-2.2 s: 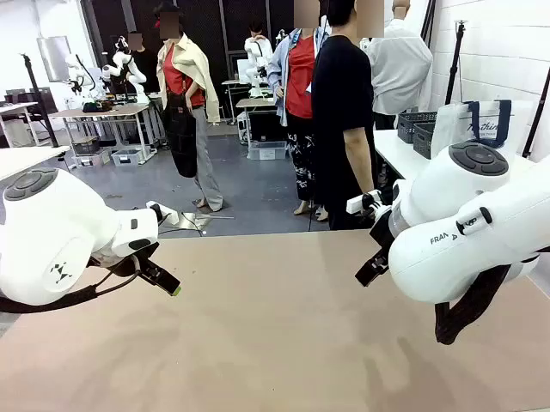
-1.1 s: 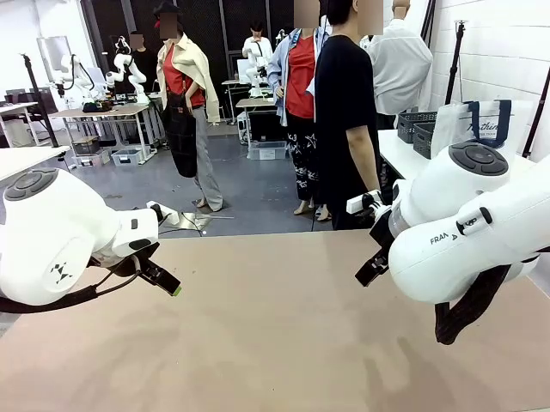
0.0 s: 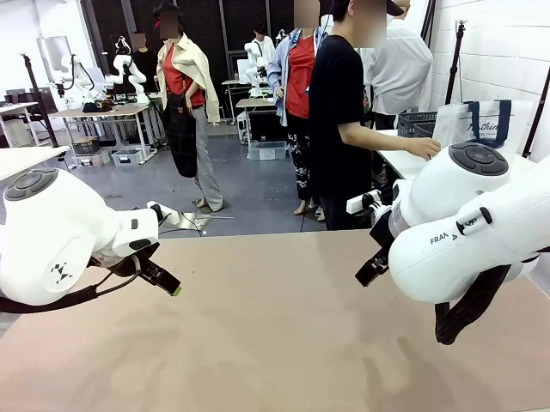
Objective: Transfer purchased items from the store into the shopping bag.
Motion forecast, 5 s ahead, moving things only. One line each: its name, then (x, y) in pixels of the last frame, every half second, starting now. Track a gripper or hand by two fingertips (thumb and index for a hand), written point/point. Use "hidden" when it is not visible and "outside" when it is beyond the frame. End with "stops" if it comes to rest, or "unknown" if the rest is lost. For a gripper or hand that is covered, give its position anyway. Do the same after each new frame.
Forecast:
translucent shopping bag with navy handles: (480, 137) (465, 137) (443, 134) (415, 127) (384, 135) (343, 170) (298, 217) (275, 250) (270, 267) stops
hand on the left: (437, 147)/(441, 152) (421, 141)/(429, 147) (399, 136)/(408, 141) (373, 137)/(383, 140) (344, 147)/(354, 153) (312, 167)/(318, 178) (279, 190)/(280, 205) (261, 221)/(259, 240) (257, 239)/(253, 260) (253, 218)/(247, 232) (258, 211)/(254, 226)
hand on the right: outside (404, 144)/(397, 155) (399, 142)/(401, 151) outside outside outside (310, 239)/(321, 256) (308, 254)/(313, 272) (309, 270)/(308, 289) (335, 223)/(334, 238) (361, 217)/(362, 228)

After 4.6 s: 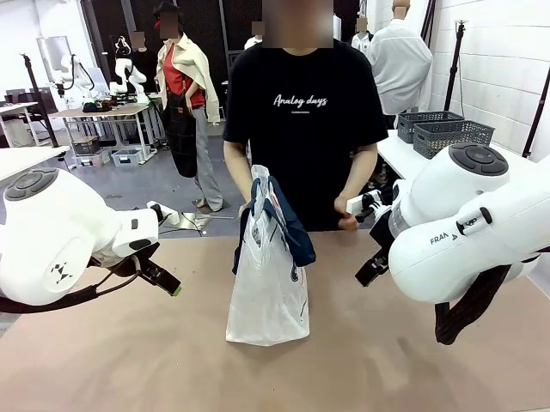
hand on the left: (252, 212)/(246, 225) (260, 211)/(256, 226) (261, 212)/(258, 227) (265, 217)/(261, 231) (309, 227)/(305, 241) (375, 221)/(371, 233) (404, 173)/(394, 180) outside outside (427, 147)/(418, 160) (427, 143)/(420, 156)
hand on the right: (341, 211)/(340, 225) (366, 219)/(368, 229) (363, 216)/(366, 229) (355, 201)/(358, 213) outside outside outside outside outside (422, 127)/(428, 133) (412, 125)/(419, 131)
robot's left gripper: (177, 293)/(150, 277) (177, 293)/(150, 277) (177, 293)/(150, 277) (177, 293)/(150, 277) (177, 293)/(150, 277) (177, 293)/(150, 277) (188, 290)/(160, 275) (186, 240)/(153, 234) (207, 186)/(174, 182) (213, 190)/(179, 187) (240, 199)/(200, 202)
robot's right gripper: (390, 263)/(361, 284) (390, 263)/(361, 284) (390, 263)/(361, 284) (390, 263)/(361, 284) (390, 263)/(361, 284) (390, 263)/(361, 284) (381, 269)/(352, 289) (376, 229)/(345, 244) (343, 166)/(311, 176) (341, 165)/(308, 176) (317, 182)/(280, 188)

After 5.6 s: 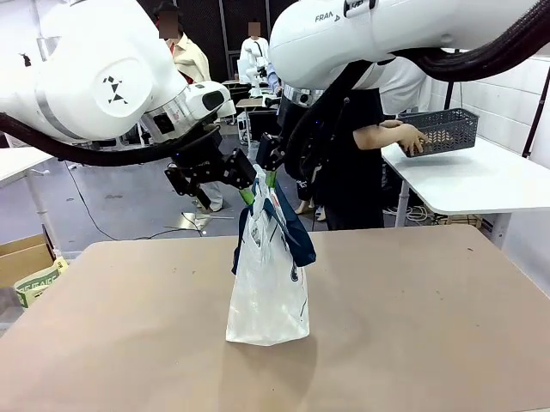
translucent shopping bag with navy handles: (269, 269) (269, 269) (270, 269) (269, 268) (268, 267) (267, 264) (265, 261) (265, 256) (265, 251) (265, 246) (266, 243)
dark gray plastic basket: (437, 133) (439, 143) (440, 158) (425, 180) (414, 208) (424, 230) (434, 251) (440, 261) (442, 265) (445, 269) (446, 270)
brown spiral notebook: (434, 137) (436, 148) (435, 163) (420, 185) (412, 213) (418, 231) (425, 249) (426, 258) (425, 262) (423, 265) (412, 245)
black stapler: hidden hidden hidden hidden hidden hidden (443, 285) (445, 288) (448, 292) (452, 296) (453, 298)
hand on the left: (427, 139)/(422, 151) (423, 146)/(417, 159) (411, 157)/(405, 169) (381, 170)/(376, 185) (364, 179)/(361, 201) (371, 193)/(367, 216) (378, 206)/(374, 231) (378, 208)/(372, 230) (373, 202)/(365, 219) (369, 196)/(358, 207) (366, 189)/(359, 198)
hand on the right: (401, 123)/(408, 129) (402, 128)/(410, 134) (398, 136)/(407, 142) (384, 152)/(392, 158) (384, 170)/(398, 183) (393, 185)/(409, 197) (403, 199)/(419, 211) (414, 215)/(430, 226) (424, 231)/(441, 241) (434, 247)/(452, 256) (422, 230)/(438, 240)
robot's left gripper: (251, 203)/(211, 207) (261, 202)/(221, 208) (262, 214)/(222, 221) (257, 217)/(218, 224) (251, 213)/(213, 221) (249, 222)/(218, 227) (244, 226)/(231, 228) (226, 229)/(225, 229) (207, 228)/(206, 228) (203, 230)/(202, 230) (205, 217)/(205, 217)
robot's right gripper: (307, 182)/(269, 186) (299, 193)/(259, 192) (298, 203)/(258, 201) (299, 205)/(259, 204) (301, 206)/(262, 206) (293, 210)/(262, 212) (287, 222)/(276, 223) (300, 219)/(299, 219) (327, 213)/(327, 213) (332, 208)/(332, 208) (337, 208)/(337, 208)

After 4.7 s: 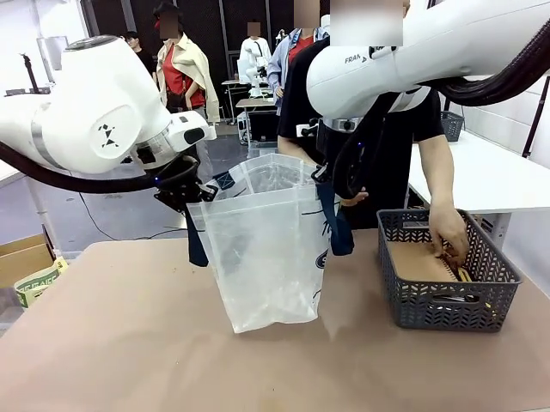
brown spiral notebook: (423, 267) (405, 230) (388, 193) (386, 163) (371, 157) (372, 158) (370, 159) (368, 161) (348, 142) (291, 116) (267, 140)
black stapler: (453, 298) (453, 298) (453, 298) (453, 298) (453, 298) (450, 295) (434, 282) (418, 269) (431, 210) (418, 161) (397, 159)
yellow utility knife: (466, 280) (466, 280) (466, 280) (466, 280) hidden (453, 288) (442, 276) (431, 264) (447, 212) (424, 164) (407, 161)
hand on the left: (367, 194)/(355, 203) (366, 185)/(362, 196) (365, 176)/(370, 189) (368, 159)/(376, 173) (361, 154)/(368, 165) (361, 154)/(368, 165) (360, 154)/(367, 165) (359, 154)/(366, 165) (331, 140)/(338, 154) (275, 101)/(273, 116) (253, 117)/(238, 128)
hand on the right: (438, 253)/(456, 262) (411, 215)/(425, 225) (383, 177)/(394, 188) (430, 226)/(447, 231) (443, 270)/(461, 278) (445, 285)/(457, 298) (431, 269)/(445, 288) (418, 253)/(432, 277) (430, 198)/(440, 227) (425, 150)/(409, 179) (403, 148)/(389, 178)

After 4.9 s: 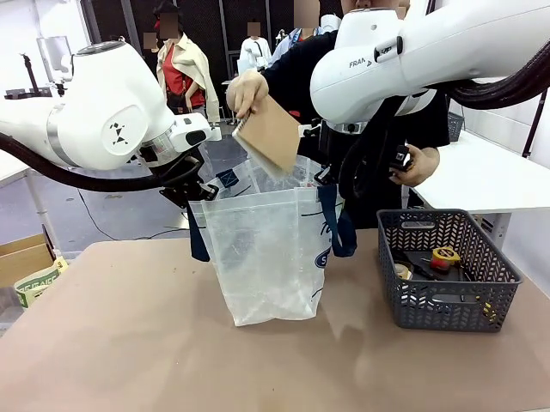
brown spiral notebook: (267, 135) (268, 163) (271, 253) (275, 276) stops
black stapler: (400, 158) (384, 164) (378, 159) (305, 100) (296, 173) (287, 246) (279, 305) stops
yellow utility knife: (407, 161) hidden hidden hidden hidden hidden (265, 315) stops
red-handled screwdriver: (438, 263) (438, 263) (438, 263) (438, 263) (438, 263) (438, 263) (438, 263) (438, 263) (444, 255) (449, 259) (449, 264)
beige tape roll: (400, 274) (400, 274) (400, 274) (400, 274) (400, 274) (400, 274) (401, 274) (402, 275) (410, 276) (420, 285) (433, 293)
hand on the left: (255, 107)/(240, 117) (246, 154)/(232, 174) (260, 221)/(241, 240) (272, 118)/(256, 130) (288, 126)/(277, 139) (303, 135)/(298, 147) (328, 158)/(329, 171) (385, 240)/(404, 255) (418, 261)/(407, 274) (419, 270)/(410, 282) (429, 278)/(419, 290)
hand on the right: (407, 147)/(392, 178) (386, 154)/(376, 180) (385, 146)/(376, 173) (314, 96)/(309, 113) (329, 115)/(328, 130) (344, 133)/(346, 148) (368, 165)/(374, 178) (425, 253)/(442, 258) (441, 256)/(460, 265) (441, 259)/(457, 267) (441, 263)/(458, 277)

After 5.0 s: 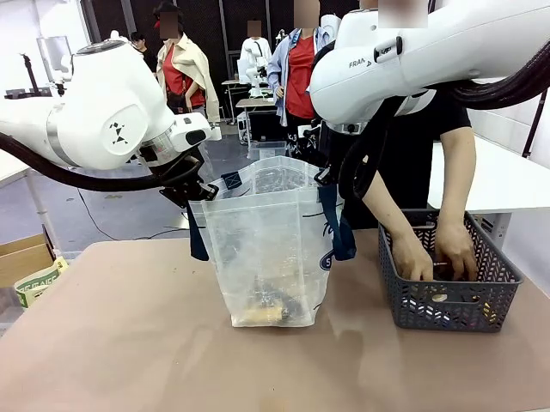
yellow tape measure: hidden (443, 252) (441, 242) (442, 222) (443, 205) (443, 188) (444, 192) (416, 167) (364, 148) (311, 128) (278, 142)
red-handled screwdriver: (449, 264) (447, 266) (450, 255) (453, 228) (460, 209) (462, 191) (463, 196) (427, 171) (368, 153) (309, 136) (277, 153)
yellow utility knife: (480, 299) (466, 296) (458, 286) (452, 259) (462, 232) (466, 207) (470, 215) (418, 180) (352, 159) (285, 137) (259, 172)
beige tape roll: (433, 293) (436, 288) (438, 273) (441, 255) (449, 276) (453, 284) stops
black and pink hand tool: hidden (432, 288) (432, 283) (430, 271) (430, 275) (427, 289) (445, 257) (322, 142) (299, 213) (275, 285) (271, 300)
hand on the left: (429, 278)/(419, 290) (434, 277)/(427, 290) (439, 264)/(431, 281) (435, 244)/(426, 263) (420, 247)/(417, 260) (427, 274)/(422, 288) (432, 238)/(423, 256) (316, 131)/(313, 148) (290, 121)/(285, 140) (264, 110)/(257, 131) (263, 104)/(257, 115)
hand on the right: (441, 263)/(458, 277) (441, 261)/(456, 275) (445, 250)/(457, 264) (447, 225)/(457, 236) (454, 206)/(458, 218) (455, 187)/(458, 199) (456, 192)/(457, 203) (426, 166)/(416, 178) (366, 147)/(357, 157) (305, 127)/(299, 137) (276, 146)/(271, 160)

